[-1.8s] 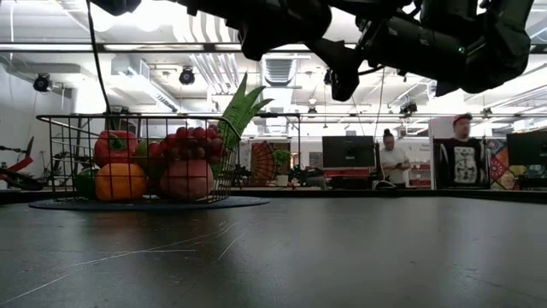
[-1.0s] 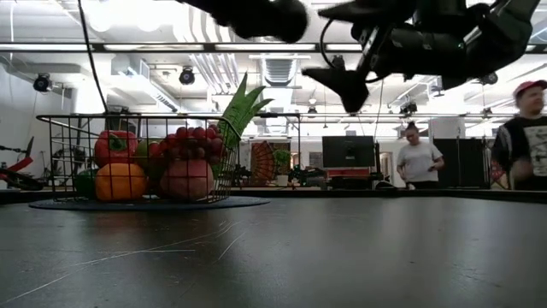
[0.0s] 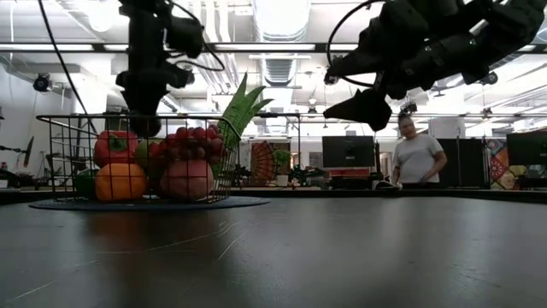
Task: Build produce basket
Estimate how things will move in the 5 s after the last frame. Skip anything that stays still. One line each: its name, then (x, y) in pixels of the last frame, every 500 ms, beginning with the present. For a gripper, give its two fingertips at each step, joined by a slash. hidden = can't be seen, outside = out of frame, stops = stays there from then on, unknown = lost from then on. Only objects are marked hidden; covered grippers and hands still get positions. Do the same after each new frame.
green pear: hidden hidden hidden hidden hidden hidden hidden hidden hidden (336, 33) (305, 36)
left gripper: (144, 133)/(149, 132) (154, 125)/(160, 124) (165, 116)/(172, 116) outside outside outside outside outside outside outside (253, 20)/(254, 1)
right gripper: (323, 114)/(327, 74) (328, 108)/(336, 54) (332, 102)/(344, 34) outside outside outside outside outside outside (348, 23)/(346, 10) (314, 42)/(316, 23)

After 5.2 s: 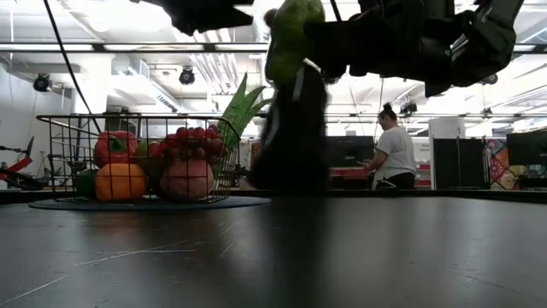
green pear: (293, 37) (293, 37) (295, 27) (295, 26) (284, 32) (261, 50) (177, 88) (162, 111) (154, 141) (153, 147) (153, 147)
left gripper: (253, 20)/(254, 1) (274, 37)/(285, 17) (291, 46)/(292, 29) (295, 54)/(293, 45) (283, 59)/(283, 48) (255, 79)/(260, 60) (175, 106)/(182, 50) (161, 126)/(179, 74) (144, 122)/(165, 117) (190, 73)/(199, 71) (185, 36)/(188, 32)
right gripper: (301, 50)/(304, 28) (301, 50)/(304, 28) (301, 41)/(304, 16) (298, 46)/(304, 18) (292, 54)/(305, 23) (285, 56)/(303, 33) (291, 56)/(309, 33) (292, 63)/(309, 39) (292, 65)/(309, 41) (299, 65)/(306, 55) (325, 69)/(326, 65)

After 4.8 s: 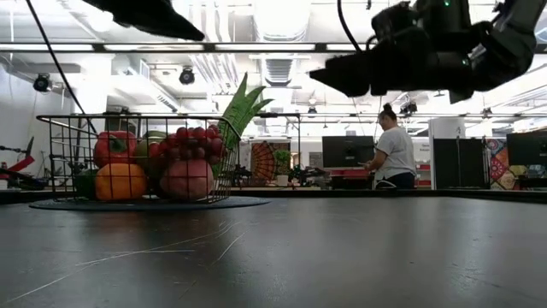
left gripper: (202, 40)/(205, 36) (161, 31)/(163, 26) (121, 21)/(121, 16) (106, 40)/(108, 35) (109, 56)/(110, 50) (109, 58)/(111, 52) (110, 59)/(111, 53) (110, 59)/(111, 53) (112, 62)/(113, 56) stops
right gripper: (309, 75)/(310, 71) (349, 60)/(350, 56) (389, 45)/(390, 41) (408, 21)/(410, 15) (436, 3)/(437, 0) (440, 11)/(441, 8) (439, 32)/(441, 27) (426, 72)/(428, 68) stops

